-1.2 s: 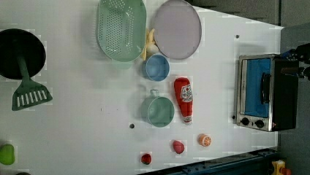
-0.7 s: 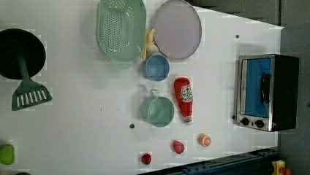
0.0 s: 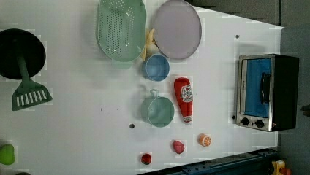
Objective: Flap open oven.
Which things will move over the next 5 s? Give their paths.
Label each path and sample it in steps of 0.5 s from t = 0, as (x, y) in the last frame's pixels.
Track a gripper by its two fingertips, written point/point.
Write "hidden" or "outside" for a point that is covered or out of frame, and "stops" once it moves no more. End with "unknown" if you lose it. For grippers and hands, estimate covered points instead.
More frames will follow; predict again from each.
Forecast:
blue oven door with black handle: (258, 87) (258, 87) (258, 87) (258, 87) (258, 87) (258, 87) (257, 87) (253, 87) (245, 87) (237, 87) (232, 87)
robot gripper: (304, 114)/(301, 108) (295, 103)/(294, 101) (286, 99)/(286, 97) (280, 97)/(280, 94) (277, 93)/(277, 91) (271, 91)/(271, 89) (265, 91)/(265, 89) (256, 91)/(256, 89) (243, 91)/(243, 89) (230, 91)/(230, 89) (220, 92)/(220, 90)

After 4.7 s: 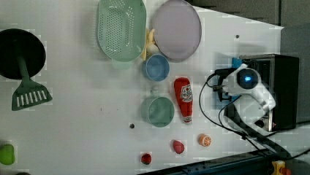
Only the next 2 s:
robot gripper: (224, 91)/(224, 89) (218, 92)/(218, 90) (216, 89)/(216, 87) (222, 75)/(223, 72) (236, 72)/(236, 70)

